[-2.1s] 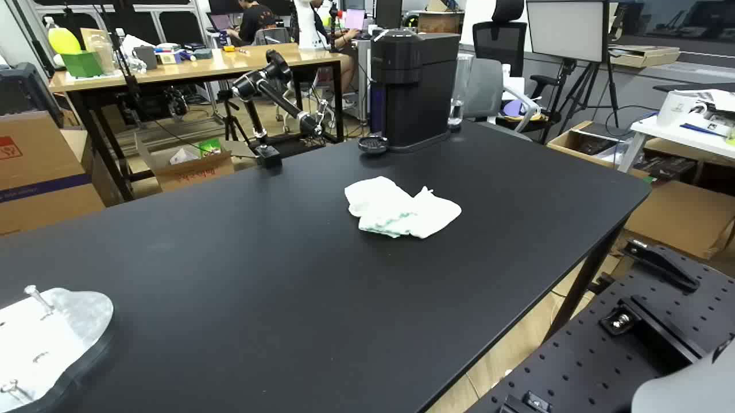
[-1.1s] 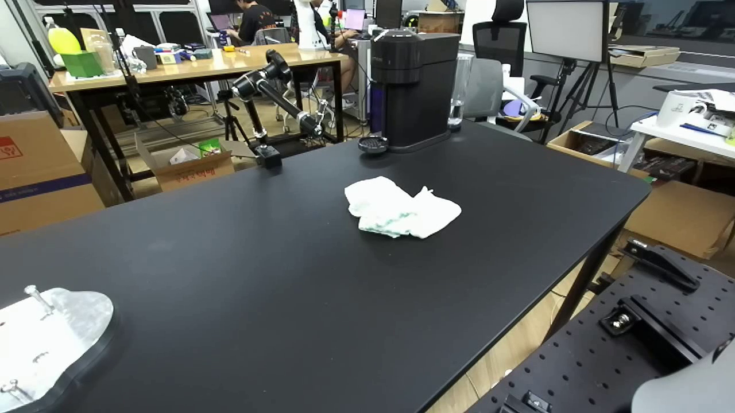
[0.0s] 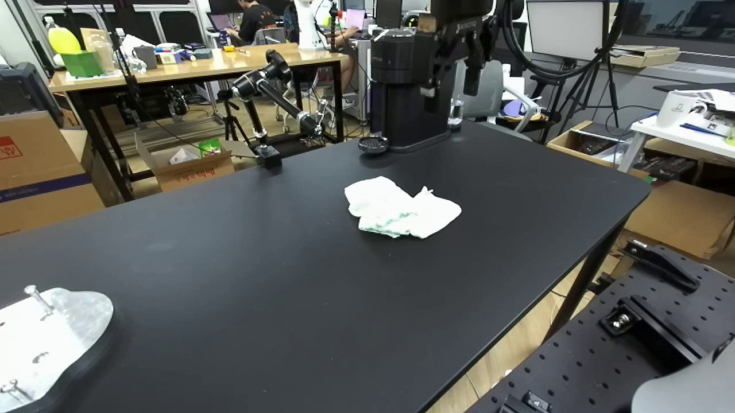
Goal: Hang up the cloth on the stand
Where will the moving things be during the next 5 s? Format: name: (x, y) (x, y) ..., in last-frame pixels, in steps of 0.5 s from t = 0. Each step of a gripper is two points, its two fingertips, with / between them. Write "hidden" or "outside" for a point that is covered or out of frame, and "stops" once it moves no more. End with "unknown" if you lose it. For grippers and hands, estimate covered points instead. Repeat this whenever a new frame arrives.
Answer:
gripper: (467, 92)/(433, 109) (466, 95)/(432, 113) (452, 139)/(422, 159) (436, 170)/(414, 194) (419, 187)/(399, 212) (400, 197)/(389, 210) (381, 206)/(381, 207) (386, 193)/(386, 193) (391, 170)/(381, 177) (409, 181)/(387, 199) (418, 189)/(394, 210)

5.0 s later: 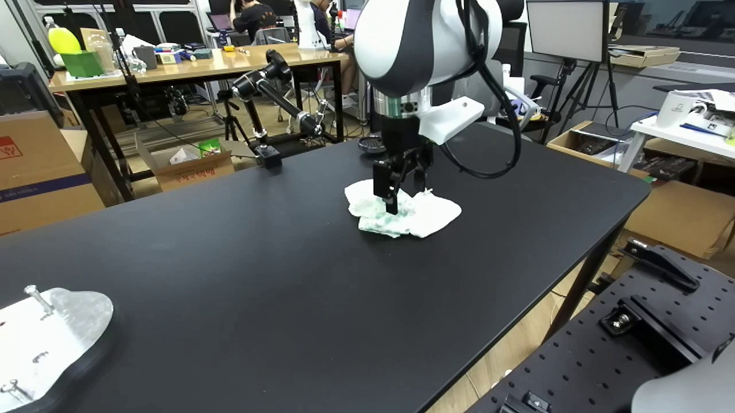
white cloth with green pattern: (400, 209) (400, 209) (399, 208) (396, 201) (388, 146) (344, 101) (317, 104) (304, 117) (299, 133) stops
gripper: (418, 189)/(394, 210) (416, 199)/(399, 216) (407, 207)/(402, 213) (401, 184)/(400, 184) (385, 94)/(384, 94) (339, 22)/(338, 22) (293, 20)/(292, 20) (264, 71)/(262, 71) (260, 120)/(259, 121) (260, 131)/(260, 132) (262, 129)/(261, 130)

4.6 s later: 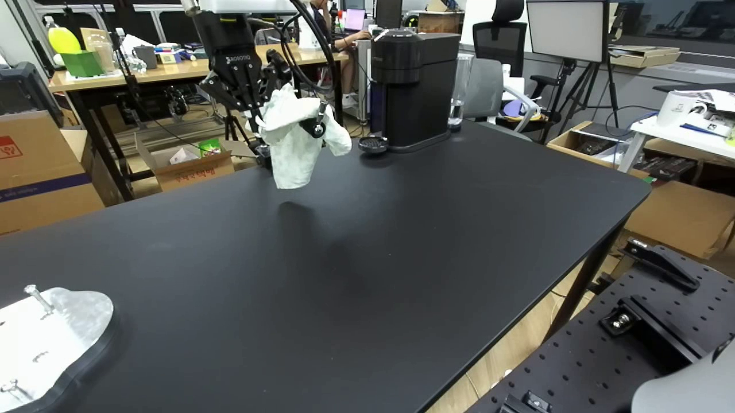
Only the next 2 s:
gripper: (261, 131)/(260, 131) (263, 129)/(262, 129) (269, 127)/(268, 127) (276, 127)/(268, 129) (286, 120)/(255, 129)

